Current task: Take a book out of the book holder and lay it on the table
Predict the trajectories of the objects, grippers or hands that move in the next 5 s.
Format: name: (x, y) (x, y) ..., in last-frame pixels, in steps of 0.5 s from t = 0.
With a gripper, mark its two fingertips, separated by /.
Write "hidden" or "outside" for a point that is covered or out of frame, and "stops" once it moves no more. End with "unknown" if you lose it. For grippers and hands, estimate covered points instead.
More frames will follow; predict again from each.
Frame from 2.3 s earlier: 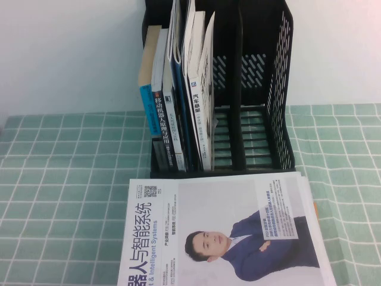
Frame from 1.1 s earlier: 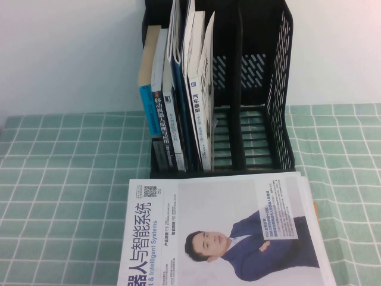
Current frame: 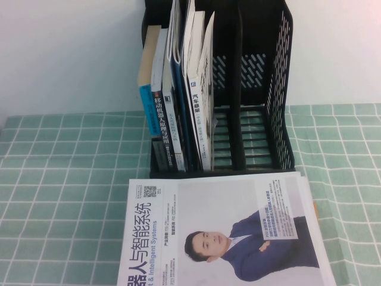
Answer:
white and teal car suspension book: (202, 92) (202, 92) (202, 92) (202, 92) (202, 92) (202, 92) (202, 92) (201, 92) (202, 94) (210, 91) (222, 88)
robot's left gripper: outside outside outside (151, 107)/(151, 107) (237, 77)/(237, 77) (195, 80)/(195, 80) (182, 80)/(182, 80) (183, 81)/(183, 81) (185, 86)/(185, 86) (185, 85)/(185, 85) (184, 81)/(184, 81)
robot's right gripper: outside outside outside outside (378, 144)/(379, 143) (322, 136)/(326, 130) (234, 124)/(250, 105) (194, 119)/(212, 103) (184, 108)/(204, 94) (202, 107)/(215, 98) (223, 102)/(230, 99)

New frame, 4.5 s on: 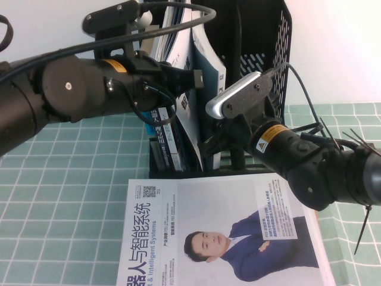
white and teal car suspension book: (210, 91) (222, 88) (235, 70) (253, 58) (269, 95) (283, 142) (232, 179) (224, 217) (218, 218) (218, 229) (218, 237)
white and red magazine: (187, 86) (188, 85) (185, 70) (192, 82) (194, 84) (194, 83) (200, 83) stops
robot's left gripper: (185, 85)/(185, 85) (184, 81)/(184, 81) (178, 47)/(178, 47) (179, 42)/(179, 42) (170, 46)/(170, 46) (132, 108)/(132, 108) (100, 164)/(100, 164) (100, 173)/(100, 173) (101, 174)/(101, 174) (101, 173)/(101, 173) (101, 157)/(101, 157)
robot's right gripper: (202, 107)/(215, 98) (223, 102)/(230, 99) (235, 70)/(243, 67) (257, 10)/(268, 4) outside (304, 115)/(309, 102) (203, 177)/(204, 166) (198, 254)/(197, 242) (186, 253)/(186, 242) outside/(191, 259) (225, 131)/(225, 128)

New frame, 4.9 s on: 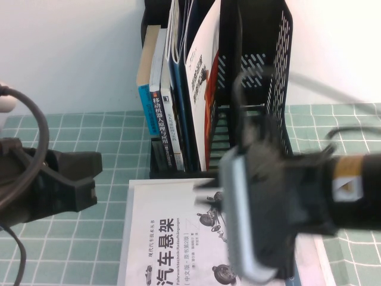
robot's left gripper: (101, 162)/(101, 162) (89, 148)/(89, 148) (60, 143)/(60, 143) (55, 190)/(55, 191) (55, 192)/(55, 192) (11, 234)/(11, 234) outside outside stops
robot's right gripper: (198, 192)/(198, 182) outside outside outside outside outside outside outside outside outside outside

